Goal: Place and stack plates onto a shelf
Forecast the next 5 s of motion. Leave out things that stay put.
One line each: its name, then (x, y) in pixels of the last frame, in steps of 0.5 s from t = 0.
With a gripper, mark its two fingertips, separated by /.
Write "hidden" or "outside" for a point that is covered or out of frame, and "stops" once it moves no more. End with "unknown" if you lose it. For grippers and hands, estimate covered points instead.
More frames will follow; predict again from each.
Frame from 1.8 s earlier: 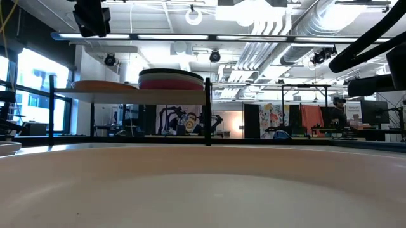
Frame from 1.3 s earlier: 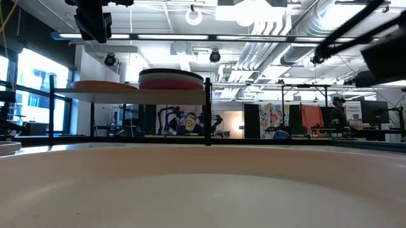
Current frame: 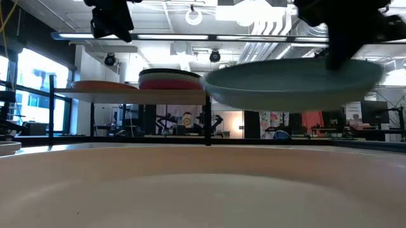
pale green plate: (293, 84) (262, 80) (231, 75) (210, 70) (205, 69) (203, 69) (200, 72) (182, 65) (164, 25) (140, 15) (122, 39)
robot's left gripper: (130, 41)/(131, 31) (146, 42)/(148, 33) (156, 60)/(160, 53) (166, 68)/(170, 62) (168, 67)/(171, 63) (170, 65)/(171, 64) (169, 66)/(170, 65) (152, 65)/(153, 64) (135, 30)/(136, 29) (114, 20)/(115, 19) (96, 40)/(98, 39)
robot's right gripper: (333, 72)/(333, 72) (271, 67)/(271, 67) (260, 70)/(260, 70) (256, 69)/(256, 69) (250, 65)/(250, 65) (252, 65)/(252, 65) (248, 62)/(256, 68) (252, 49)/(261, 60) (260, 50)/(265, 59) (264, 58)/(269, 65) (265, 59)/(268, 66)

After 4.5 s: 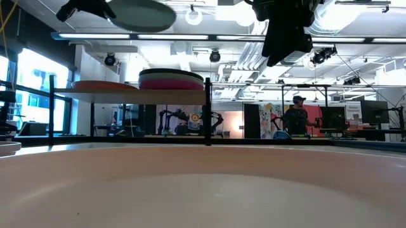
pale green plate: (140, 15) (122, 39) (115, 57) (113, 68) (114, 71) (113, 72) (111, 73) (109, 78) (107, 83) stops
robot's left gripper: (114, 20)/(115, 19) (96, 40)/(98, 39) (87, 54)/(88, 54) (88, 64)/(90, 63) (90, 64)/(93, 63) (90, 63)/(94, 62) (84, 67)/(92, 65) (72, 69)/(82, 66) (79, 70)/(88, 68) (69, 63)/(78, 59) (94, 56)/(101, 50)
robot's right gripper: (264, 58)/(269, 65) (265, 59)/(268, 66) (268, 60)/(271, 67) (272, 63)/(275, 69) (272, 63)/(275, 70) (272, 63)/(275, 70) (274, 61)/(276, 67) (275, 60)/(278, 66) (275, 60)/(278, 66) (276, 59)/(279, 66) (260, 45)/(263, 55)

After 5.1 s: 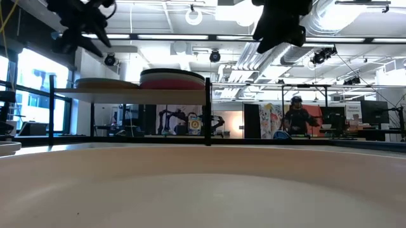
pale pink plate: (213, 198) (213, 198) (213, 198) (213, 198) (216, 197) (221, 197) (241, 177) (238, 101) (225, 79) (221, 76) (221, 69)
robot's left gripper: (103, 56)/(109, 48) (115, 33)/(118, 19) (80, 29)/(79, 10) (32, 11)/outside (12, 23)/outside (48, 54)/(42, 24) (74, 91)/(74, 67) (133, 85)/(140, 64) (154, 93)/(164, 76) (155, 94)/(164, 78) (156, 93)/(163, 80)
robot's right gripper: (256, 41)/(259, 52) (246, 44)/(250, 56) (257, 62)/(265, 80) (270, 102)/(282, 121) (310, 158)/(316, 170) (321, 179)/(324, 181) (311, 152)/(311, 152) (287, 104)/(287, 104) (271, 93)/(271, 93) stops

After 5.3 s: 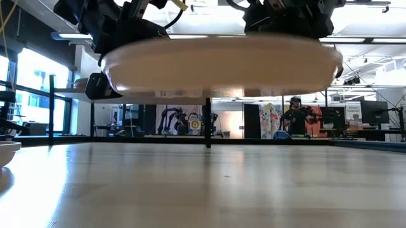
pale pink plate: (221, 66) (219, 59) (215, 56) (211, 53) (203, 42) (190, 36) (175, 29) (159, 21) (144, 12) (132, 21) (122, 40)
robot's left gripper: (159, 89)/(160, 86) (160, 88)/(160, 88) (157, 91)/(157, 91) (156, 92)/(156, 92) (155, 94)/(155, 94) (148, 99)/(148, 99) (135, 91)/(135, 91) (121, 70)/(121, 70) (120, 46)/(120, 46) (108, 40)/(108, 40) (94, 41)/(94, 41)
robot's right gripper: (269, 94)/(269, 94) (271, 93)/(271, 93) (266, 89)/(266, 89) (263, 88)/(263, 88) (261, 82)/(266, 88) (254, 75)/(266, 91) (252, 48)/(262, 63) (274, 64)/(282, 74) (278, 71)/(285, 78) (269, 78)/(274, 83) (264, 83)/(268, 87)

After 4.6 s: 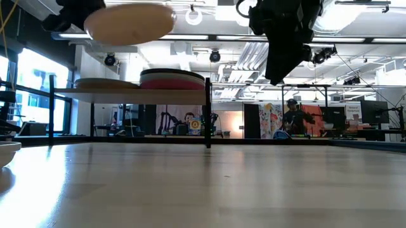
pale pink plate: (129, 24) (121, 44) (115, 56) (108, 68) (108, 73) (107, 79) (107, 81) (104, 81) stops
robot's left gripper: (102, 42)/(102, 42) (90, 43)/(90, 43) (73, 50)/(73, 50) (77, 60)/(77, 60) (82, 67)/(84, 67) (75, 67)/(80, 67) (86, 72)/(91, 72) (80, 80)/(85, 80) (71, 75)/(76, 76) (117, 73)/(118, 73) (124, 72)/(125, 72)
robot's right gripper: (268, 80)/(272, 84) (262, 83)/(265, 86) (254, 81)/(258, 85) (252, 80)/(256, 84) (252, 80)/(256, 84) (253, 80)/(257, 85) (253, 80)/(258, 85) (253, 80)/(258, 85) (253, 80)/(258, 85) (250, 78)/(254, 83) (250, 78)/(255, 83)

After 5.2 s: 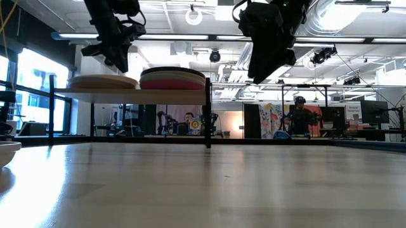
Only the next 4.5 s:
robot's left gripper: (125, 72)/(126, 72) (126, 79)/(127, 79) (117, 66)/(118, 65) (106, 64)/(107, 64) (103, 39)/(105, 38) (77, 16)/(78, 14) (48, 17)/(49, 14) (18, 51)/(14, 43) outside outside
robot's right gripper: (250, 78)/(255, 83) (250, 78)/(255, 83) (249, 78)/(255, 83) (249, 78)/(255, 83) (238, 65)/(241, 73) (224, 44)/(226, 55) (223, 42)/(227, 54) (224, 43)/(227, 54) (226, 45)/(229, 56) (227, 46)/(230, 57)

